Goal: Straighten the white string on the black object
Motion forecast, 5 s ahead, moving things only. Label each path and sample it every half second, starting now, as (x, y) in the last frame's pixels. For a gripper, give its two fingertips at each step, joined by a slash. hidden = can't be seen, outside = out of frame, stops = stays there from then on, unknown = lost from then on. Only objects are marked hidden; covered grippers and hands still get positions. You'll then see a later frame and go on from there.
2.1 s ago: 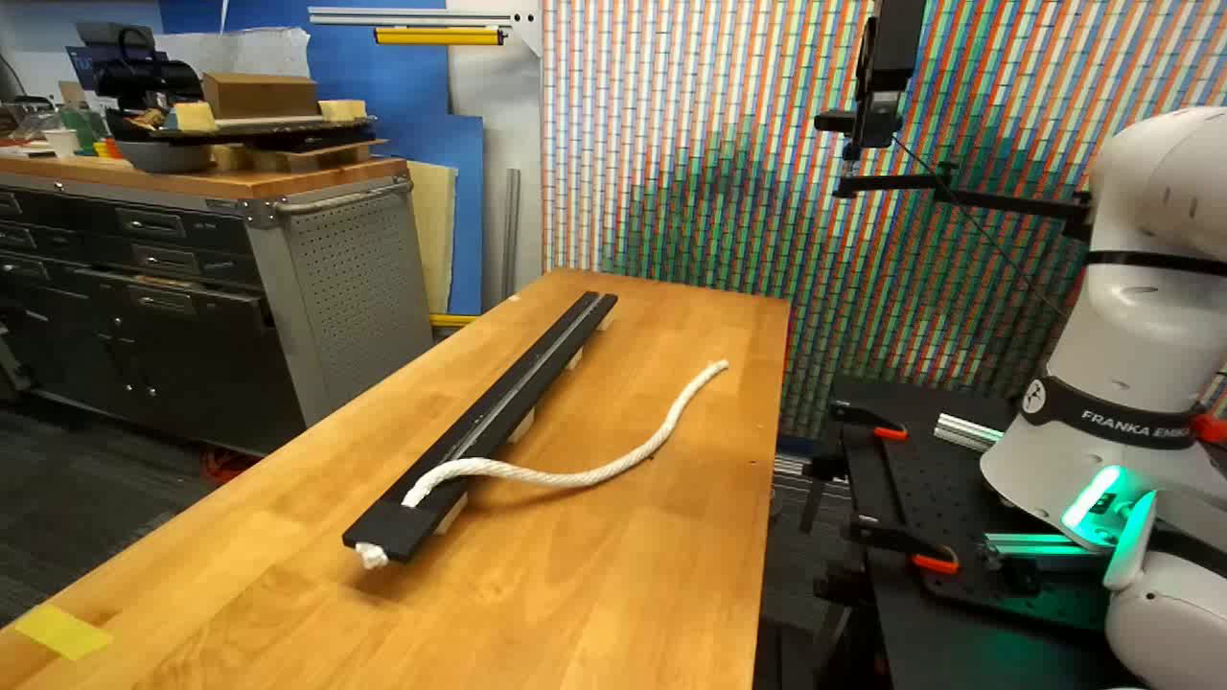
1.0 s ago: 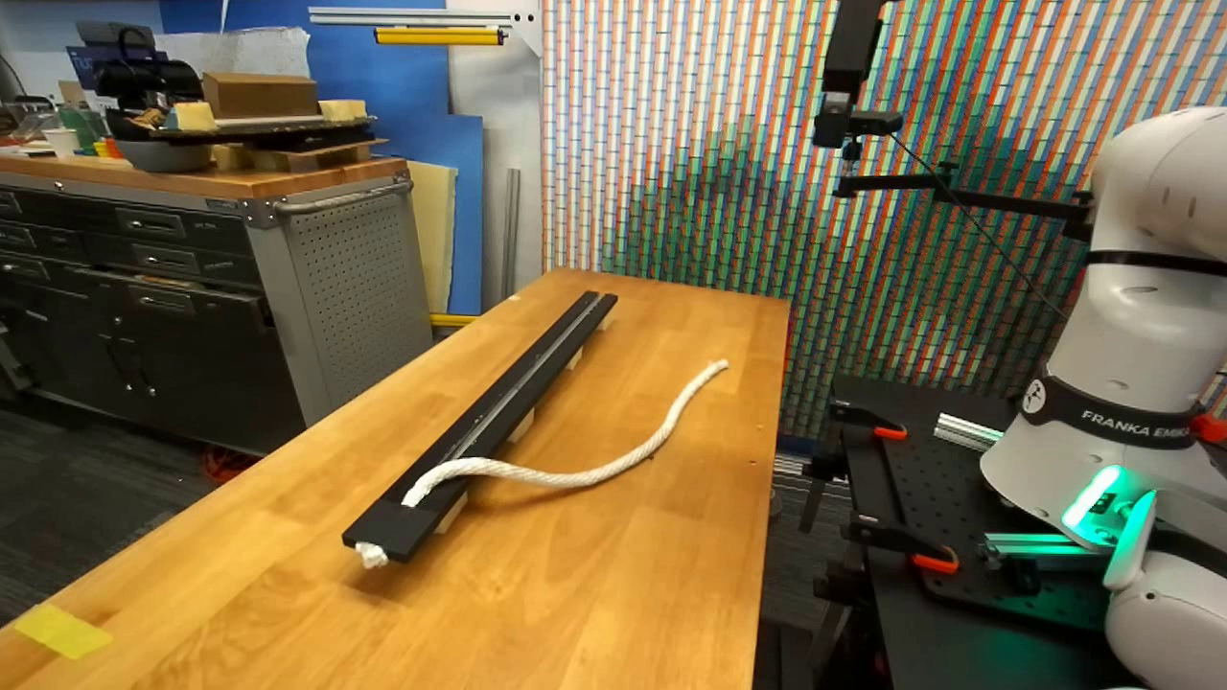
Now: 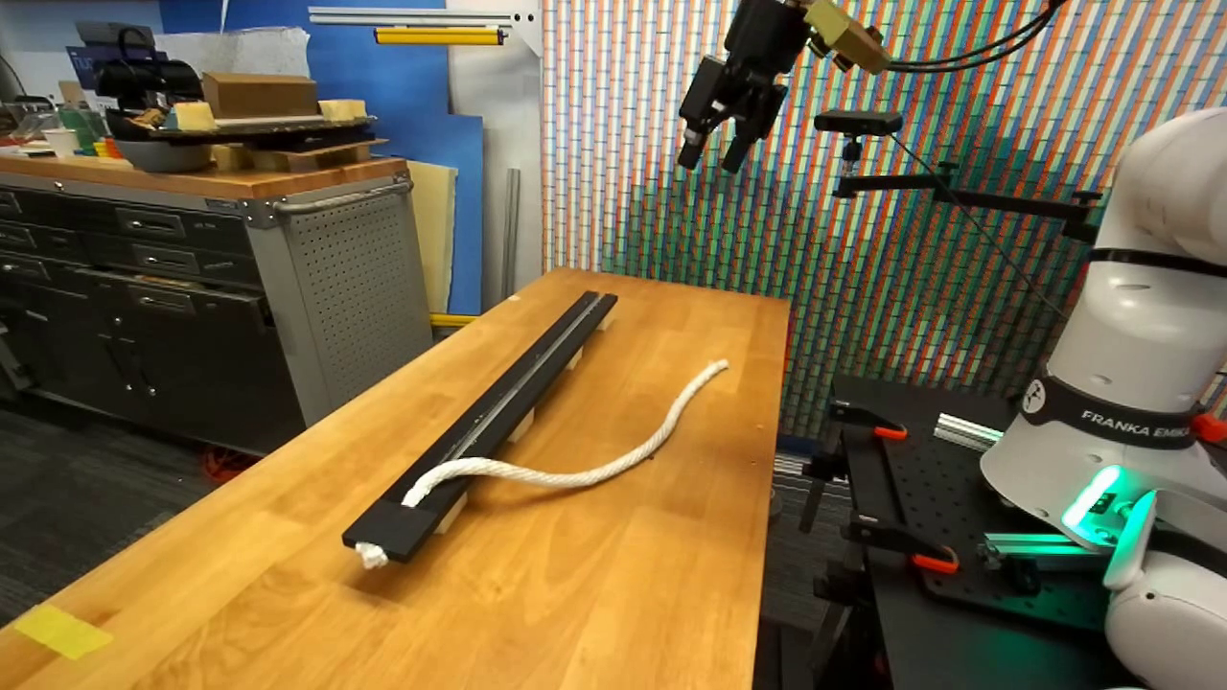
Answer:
gripper: (727, 171)/(687, 169) (727, 187)/(682, 187) (727, 188)/(681, 187) (733, 242)/(681, 239) (721, 286)/(666, 277) (720, 306)/(668, 296) (724, 325)/(672, 317) (736, 345)/(685, 339) (740, 360)/(689, 356) (732, 367)/(688, 365) (716, 370)/(702, 369)

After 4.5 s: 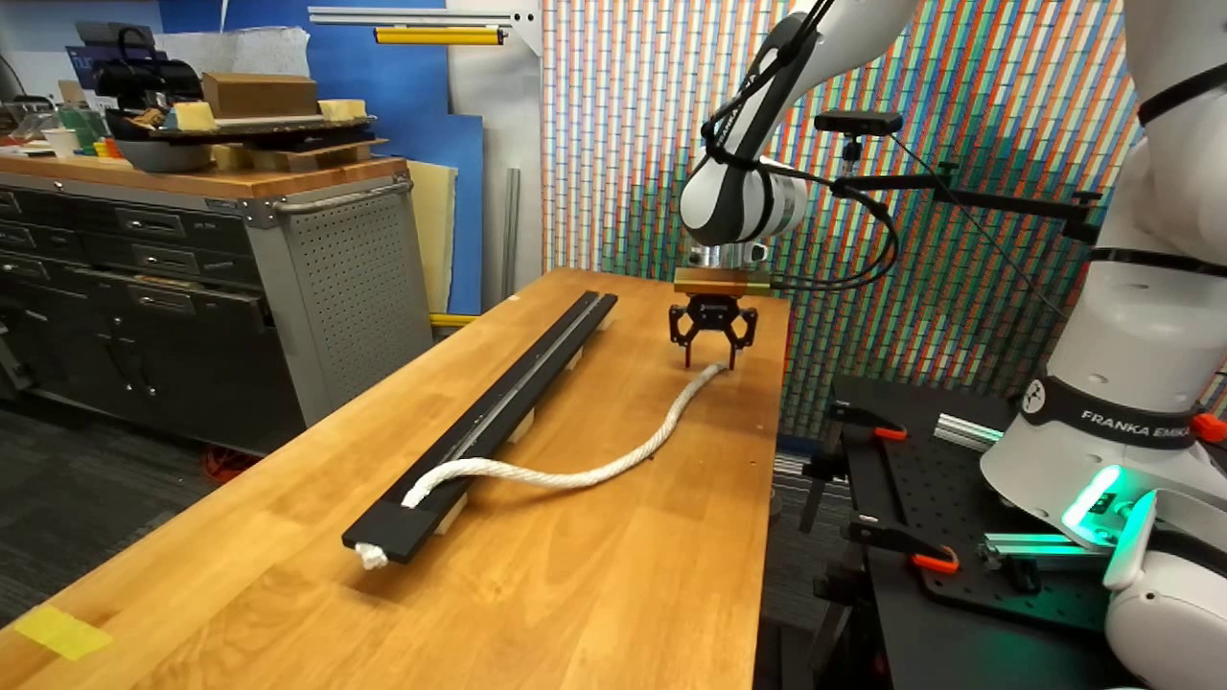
white rope: (564, 473) (563, 473) (562, 472) (560, 465) (552, 443) (541, 415) (524, 389) (516, 382) (513, 385) (507, 390) (502, 399)
gripper: (730, 368)/(690, 366) (715, 370)/(703, 369) (706, 365)/(700, 365) (676, 324)/(670, 324) (647, 260)/(641, 259) (617, 210)/(611, 208) (595, 170)/(589, 167) (582, 178)/(576, 175) (572, 196)/(567, 193) (582, 224)/(577, 221) (590, 255)/(585, 254)

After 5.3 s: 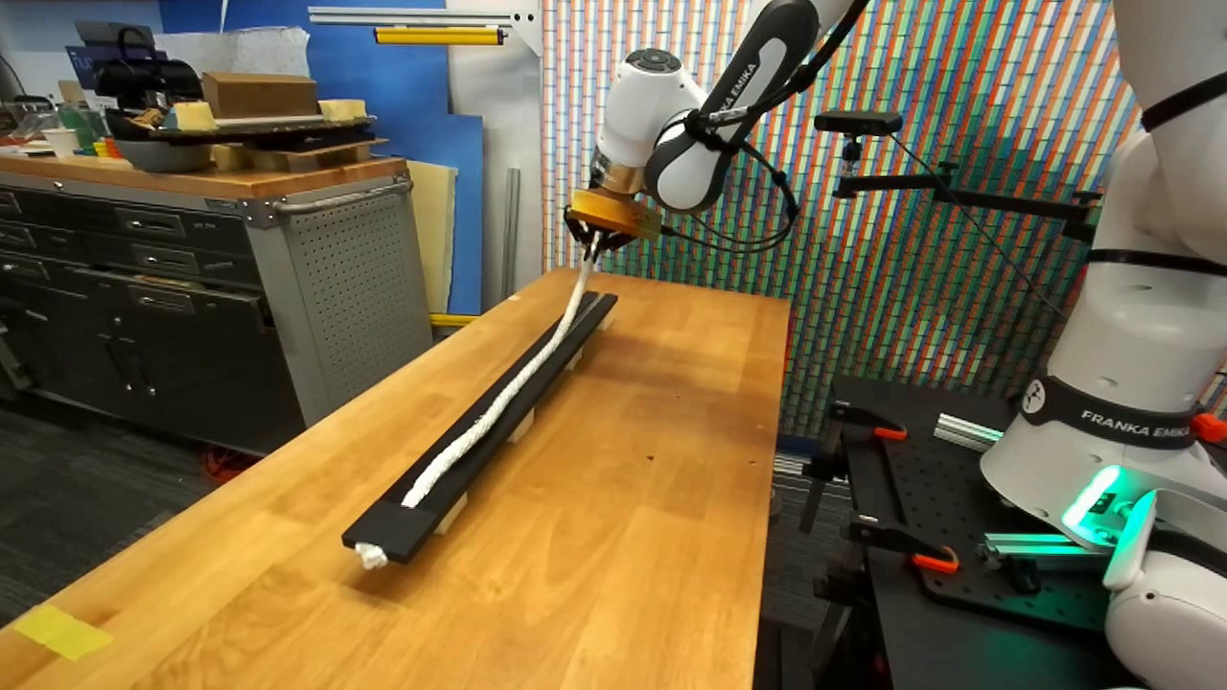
gripper: (591, 261)/(586, 259) (597, 276)/(592, 275) (603, 292)/(598, 292) (589, 284)/(584, 284) (598, 286)/(593, 286) (603, 289)/(598, 289) (603, 286)/(599, 285) (613, 282)/(593, 279) (619, 281)/(578, 274) (599, 279)/(552, 274) (609, 262)/(557, 262)

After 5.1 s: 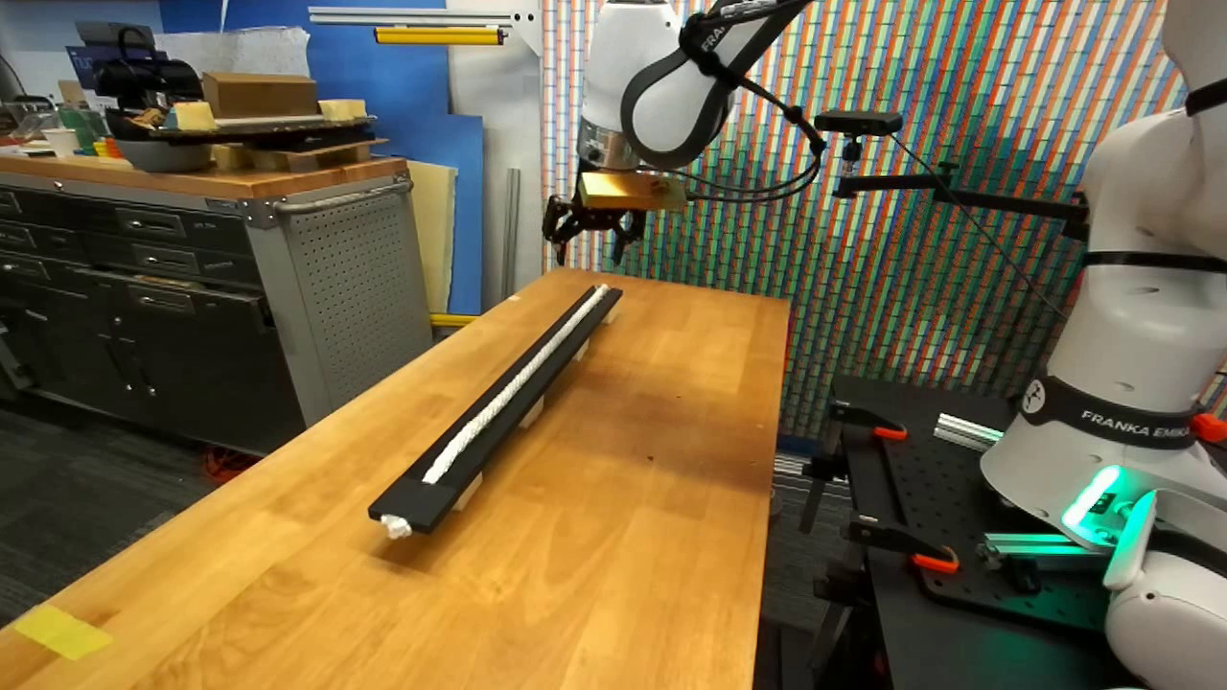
gripper: (613, 262)/(561, 263) (647, 272)/(601, 286) (654, 271)/(608, 286) (628, 301)/(581, 319) (588, 337)/(541, 365) (573, 331)/(527, 371) (531, 331)/(480, 374) (486, 365)/(428, 410) (463, 413)/(424, 442) (444, 441)/(441, 442) (440, 452)/(439, 452)

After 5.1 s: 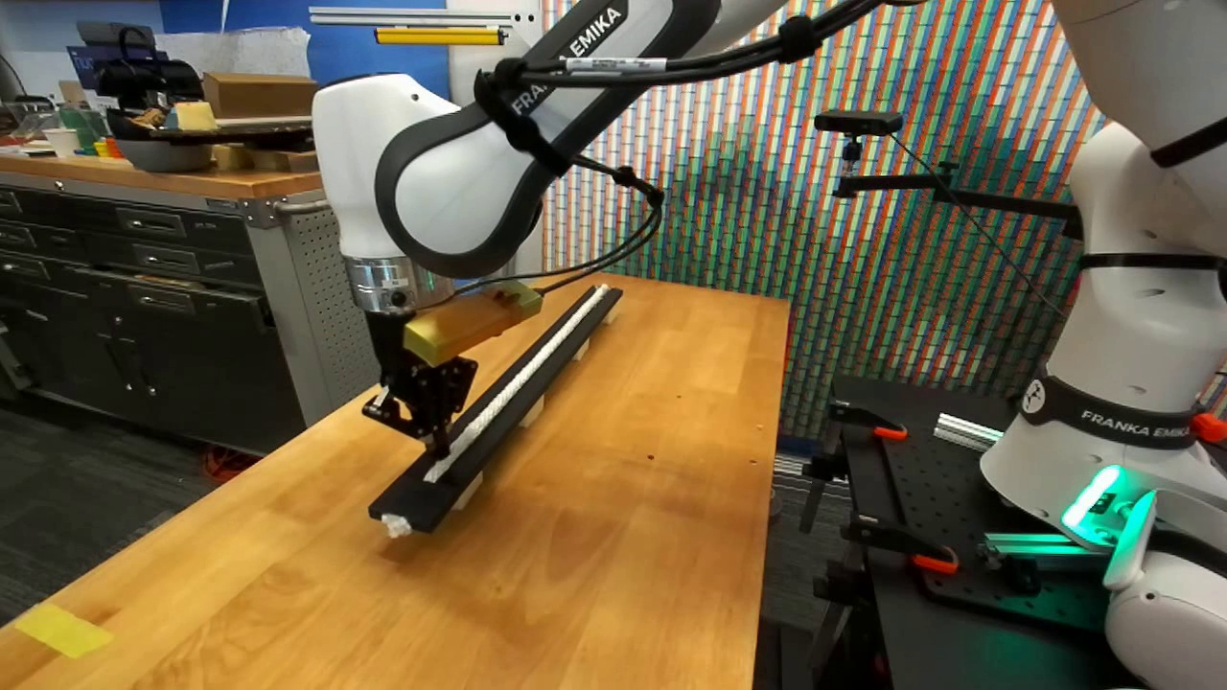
gripper: (441, 453)/(440, 454) (443, 451)/(443, 452) (444, 437)/(443, 437) (456, 431)/(455, 431) (461, 425)/(461, 426) (476, 426)/(475, 426) (485, 414)/(485, 415) (490, 400)/(490, 400) (492, 393)/(492, 394) (494, 388)/(494, 388) (505, 391)/(504, 391)

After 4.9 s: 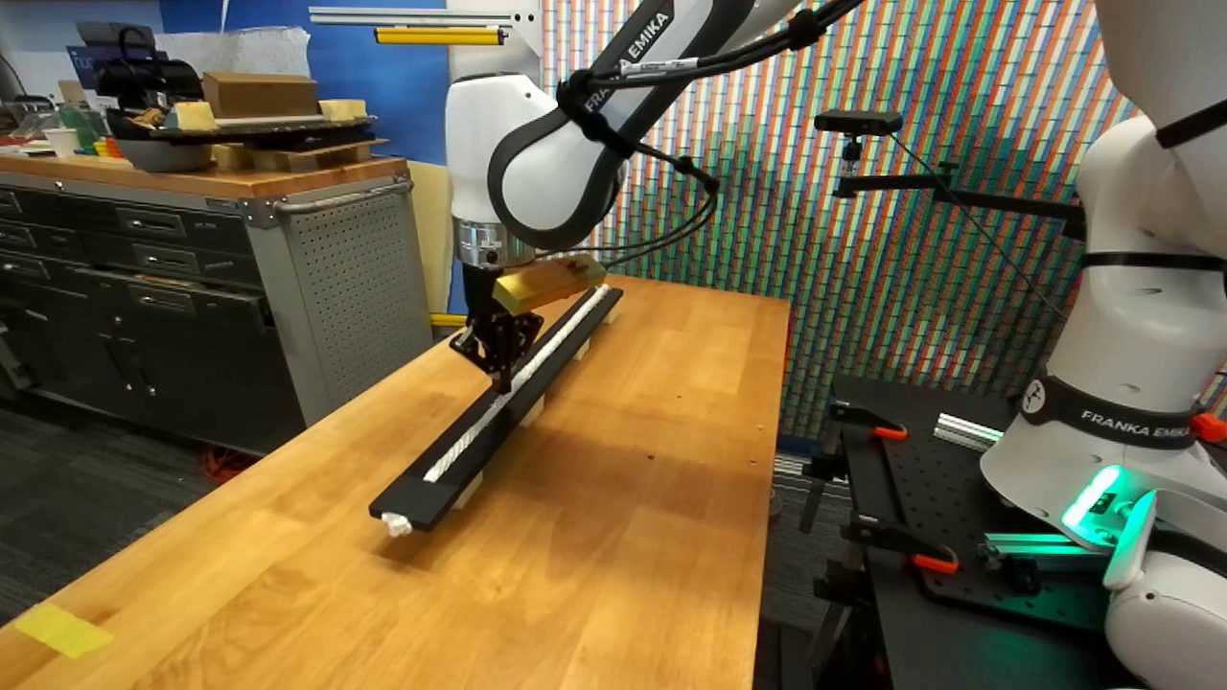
gripper: (503, 391)/(503, 391) (507, 392)/(507, 392) (514, 385)/(513, 385) (517, 380)/(517, 380) (521, 374)/(520, 374) (523, 371)/(523, 371) (529, 364)/(529, 364) (532, 359)/(532, 360) (539, 365)/(539, 366) (539, 362)/(539, 363) (541, 355)/(541, 355)

